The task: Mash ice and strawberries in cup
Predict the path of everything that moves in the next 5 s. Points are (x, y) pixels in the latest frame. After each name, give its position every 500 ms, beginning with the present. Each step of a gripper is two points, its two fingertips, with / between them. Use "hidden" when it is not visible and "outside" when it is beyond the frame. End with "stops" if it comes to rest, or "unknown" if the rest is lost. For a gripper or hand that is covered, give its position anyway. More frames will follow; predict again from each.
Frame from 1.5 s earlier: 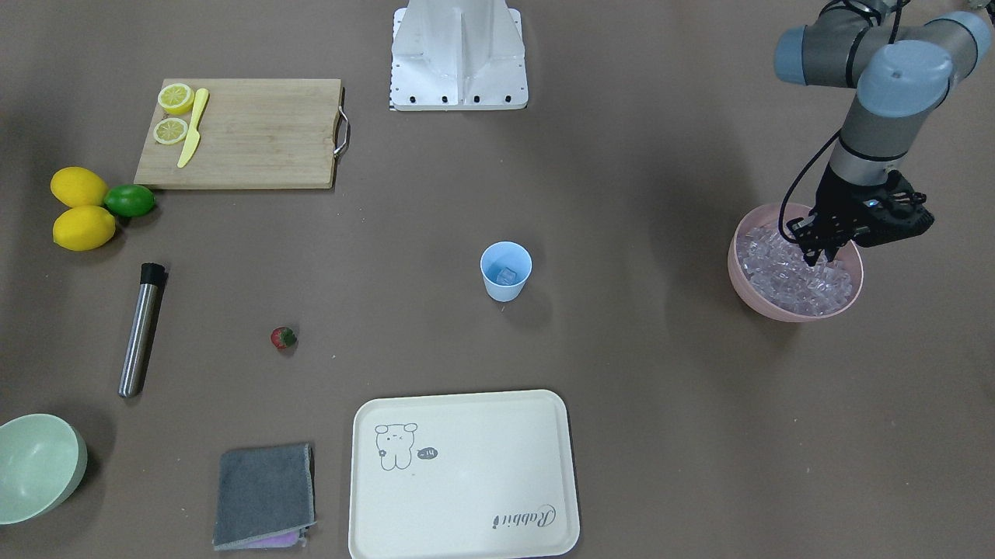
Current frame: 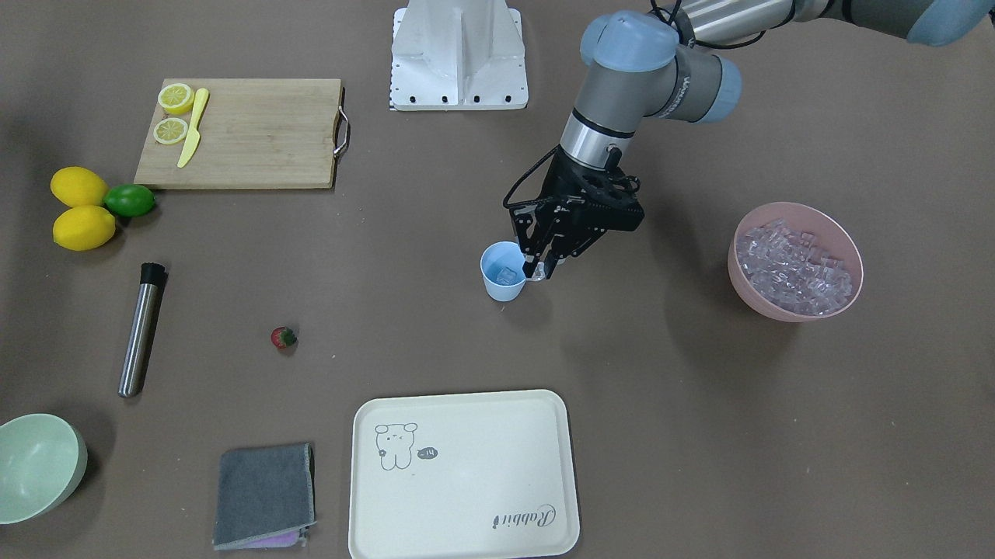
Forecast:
clear ice cube: (538, 272) (528, 272) (519, 273) (510, 273) stops
robot's left gripper: (546, 276)/(531, 275) (523, 271)/(508, 270) (521, 267)/(504, 265) (547, 250)/(492, 244) (608, 212)/(544, 209) (776, 221)/(703, 217) (927, 227)/(859, 220) (967, 226)/(901, 219) stops
robot's right gripper: outside outside outside outside outside (10, 284)/outside (157, 281)/(88, 304) (245, 305)/(180, 330) (306, 319)/(248, 346) (313, 327)/(258, 354) (311, 323)/(258, 350)

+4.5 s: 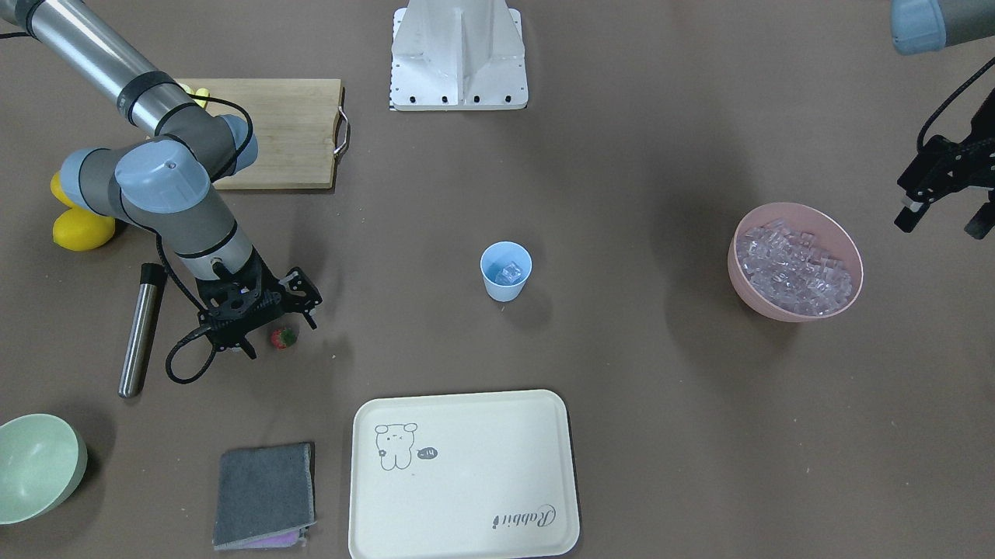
red strawberry: (283, 337) (283, 337) (289, 336) (314, 330) (339, 325) (388, 305) (481, 260) (504, 249) (502, 259) (500, 269) (499, 278)
robot's left gripper: (970, 236)/(904, 229) (970, 233)/(904, 226) (970, 233)/(904, 226) (971, 232)/(905, 225) (974, 231)/(908, 224) (975, 232)/(909, 225) (980, 232)/(914, 226) (984, 231)/(918, 225) (987, 227)/(922, 222) outside/(938, 216) outside/(952, 221)
robot's right gripper: (313, 327)/(258, 354) (311, 323)/(258, 350) (305, 328)/(259, 351) (296, 336)/(276, 346) (321, 331)/(301, 342) (408, 304)/(388, 316) (499, 260)/(479, 271) (517, 248)/(498, 258) (525, 239)/(491, 257) (490, 252)/(434, 274) (295, 302)/(226, 311)

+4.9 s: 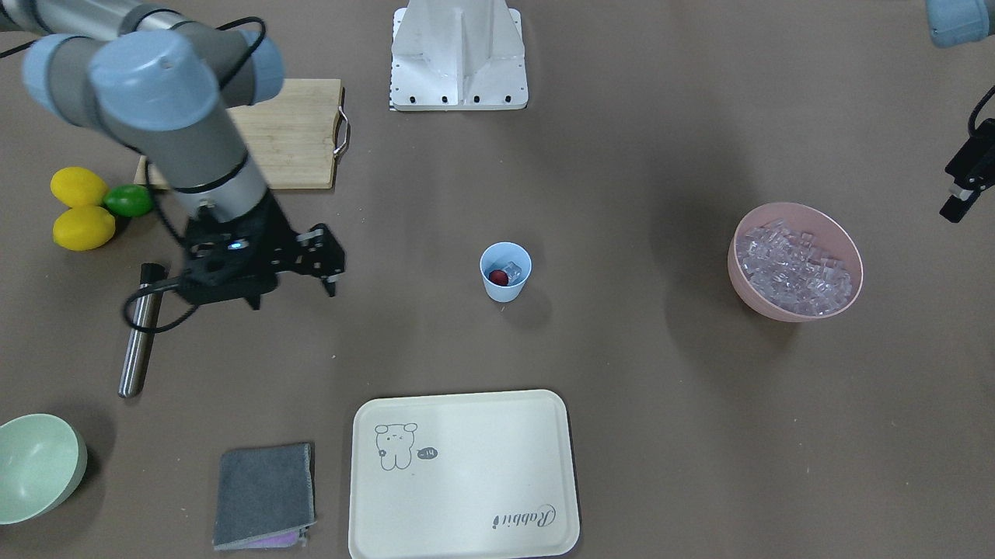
steel muddler with black tip: (141, 329) (141, 329) (141, 329) (141, 329) (141, 329) (141, 329) (141, 329) (141, 330) (141, 325) (140, 311) (157, 296)
robot's left gripper: outside/(951, 219) outside/(952, 236) outside/(951, 238) outside/(950, 243) outside/(949, 252) outside/(949, 252) outside/(949, 251) outside/(949, 252) outside/(946, 246) outside/(955, 243) outside
robot's right gripper: (327, 294)/(258, 306) (153, 329)/(85, 324) (143, 340)/(80, 337) (167, 360)/(106, 360) (164, 365)/(102, 366) (158, 367)/(99, 370) (157, 371)/(103, 374) (144, 374)/(124, 375) (131, 381)/(113, 382) (104, 362)/(82, 365) (154, 340)/(130, 349)

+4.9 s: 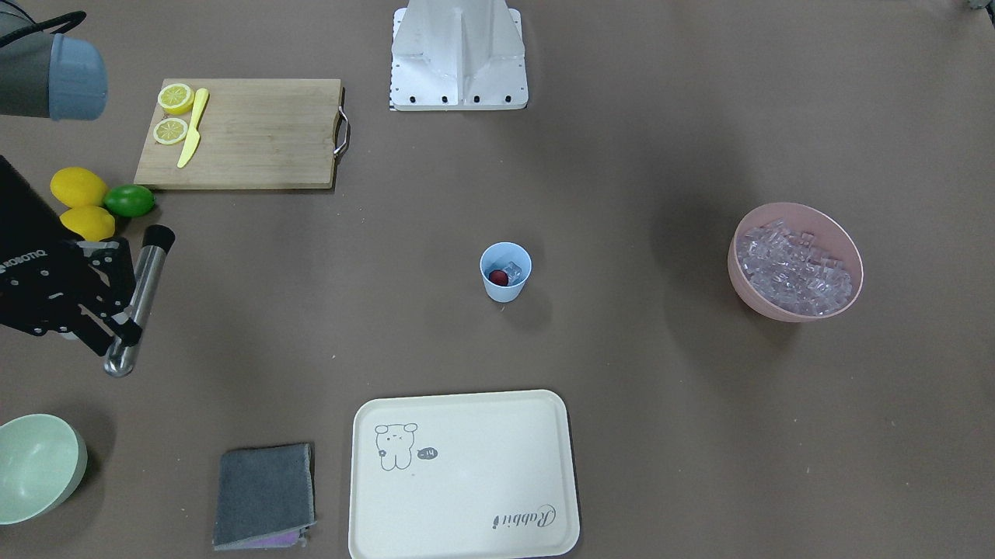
steel muddler with black tip: (138, 300) (273, 271) (387, 242) (445, 213) (503, 183) (505, 189) (505, 199) (509, 215) (514, 231) (513, 243) (513, 251)
robot's right gripper: (137, 343)/(113, 351) (296, 301)/(275, 315) (427, 234)/(409, 248) (510, 176)/(493, 188) (517, 166)/(499, 178) (524, 163)/(507, 176) (519, 179)/(502, 191) (534, 193)/(516, 205) (531, 212)/(514, 223) (531, 224)/(515, 234) (529, 235)/(512, 245)

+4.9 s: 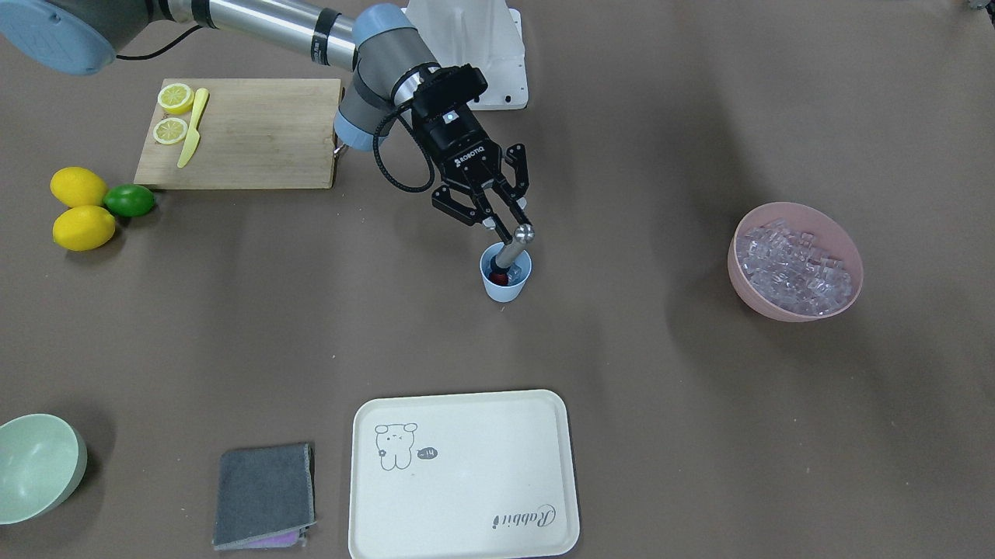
steel muddler with black tip: (512, 253) (520, 239) (528, 225) (527, 233) (523, 250) (519, 267) (517, 272) (515, 277) (500, 291) (481, 308) (379, 342)
robot's right gripper: (529, 234)/(513, 244) (531, 235)/(515, 245) (549, 205)/(532, 216) (550, 218)/(532, 229) (551, 241)/(534, 251) (544, 257)/(527, 267) (539, 266)/(523, 275) (538, 269)/(521, 278) (548, 260)/(530, 270) (543, 265)/(522, 277) (409, 375)/(383, 388)

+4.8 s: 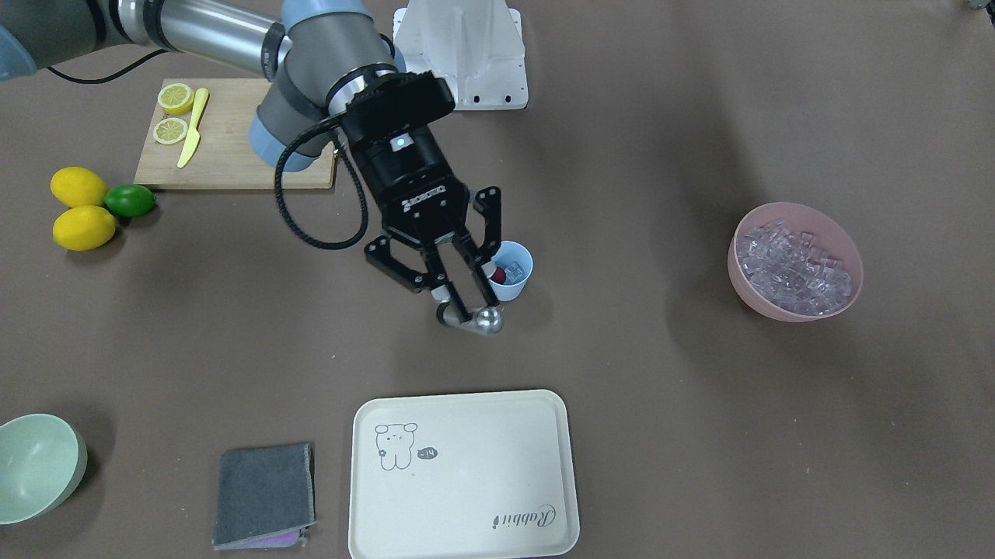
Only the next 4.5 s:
steel muddler with black tip: (470, 318) (260, 373) (107, 405) (119, 373) (131, 340) (124, 336) (115, 334) (107, 332) stops
robot's right gripper: (493, 314)/(469, 326) (258, 443)/(230, 455) (80, 455)/(53, 460) (66, 422)/(43, 422) (131, 393)/(111, 394) (128, 381)/(108, 382) (106, 382)/(86, 383) (113, 380)/(93, 381) (115, 376)/(96, 377) (118, 374)/(99, 375)

